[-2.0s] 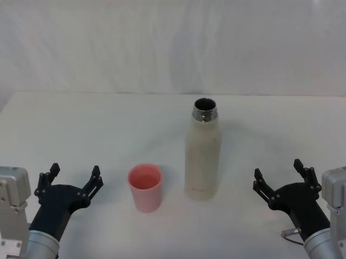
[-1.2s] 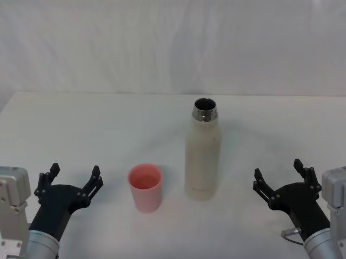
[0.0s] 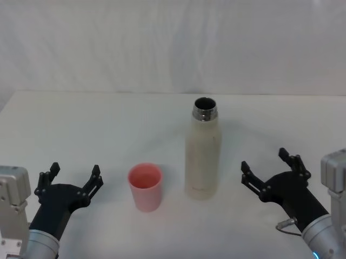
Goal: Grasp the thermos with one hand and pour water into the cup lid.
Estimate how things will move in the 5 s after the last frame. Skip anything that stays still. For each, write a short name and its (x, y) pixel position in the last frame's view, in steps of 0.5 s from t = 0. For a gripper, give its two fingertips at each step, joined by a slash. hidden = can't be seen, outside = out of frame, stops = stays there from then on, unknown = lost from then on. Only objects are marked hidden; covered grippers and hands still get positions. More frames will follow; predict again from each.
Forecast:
right gripper: (244, 163)/(282, 150) (217, 166)/(250, 148) (206, 164)/(236, 147) (198, 160)/(227, 142) (194, 156)/(223, 138) (189, 153)/(220, 135) (187, 152)/(220, 136) (185, 152)/(220, 138) (184, 151)/(221, 138) (184, 150)/(221, 137) (186, 148)/(224, 136)

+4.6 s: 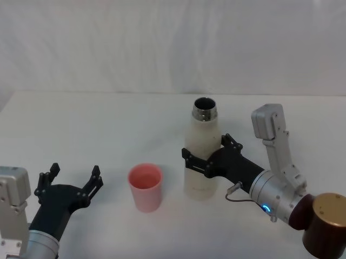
cream thermos with steel neck: (203, 151) (206, 149) (209, 147) (219, 140) (223, 140) (217, 140) (210, 140) (206, 142) (202, 146) stops
right gripper: (184, 150)/(221, 137) (187, 148)/(224, 135) (190, 146)/(227, 134) (200, 139)/(238, 126) (202, 144)/(233, 117) (195, 149)/(217, 115) (193, 155)/(206, 118) (193, 161)/(200, 122) (191, 166)/(195, 126) (190, 167)/(192, 127) (191, 167)/(191, 127)

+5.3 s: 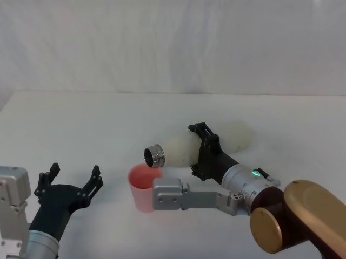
cream thermos with steel neck: (201, 146) (200, 144) (200, 143) (197, 141) (196, 138) (197, 136) stops
right gripper: (191, 167)/(190, 127) (191, 166)/(189, 127) (192, 165)/(188, 126) (191, 163)/(186, 124) (190, 161)/(184, 122) (191, 160)/(185, 121) stops

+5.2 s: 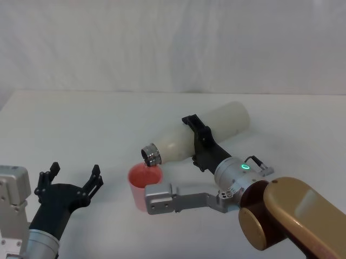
cream thermos with steel neck: (197, 134) (198, 134) (198, 135) (200, 134) (204, 131) (214, 128) (220, 125) (212, 126) (197, 130) (191, 136) (192, 141)
right gripper: (192, 158)/(183, 119) (192, 158)/(184, 120) (193, 159)/(184, 121) (195, 158)/(187, 119) (196, 154)/(193, 114) (203, 145)/(211, 109) (206, 137)/(225, 106) (193, 131)/(228, 111) (178, 132)/(215, 116) (172, 137)/(209, 121) (173, 141)/(210, 127)

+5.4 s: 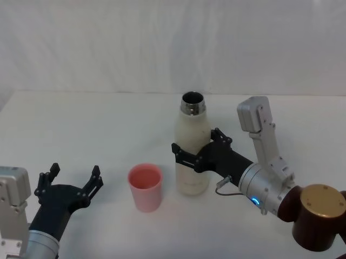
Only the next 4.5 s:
right gripper: (174, 145)/(211, 132) (174, 147)/(210, 134) (174, 149)/(210, 136) (174, 149)/(211, 135) (174, 147)/(211, 134) (177, 148)/(213, 134) (187, 154)/(220, 138) (199, 163)/(229, 145) (201, 175)/(230, 156) (200, 187)/(229, 168)

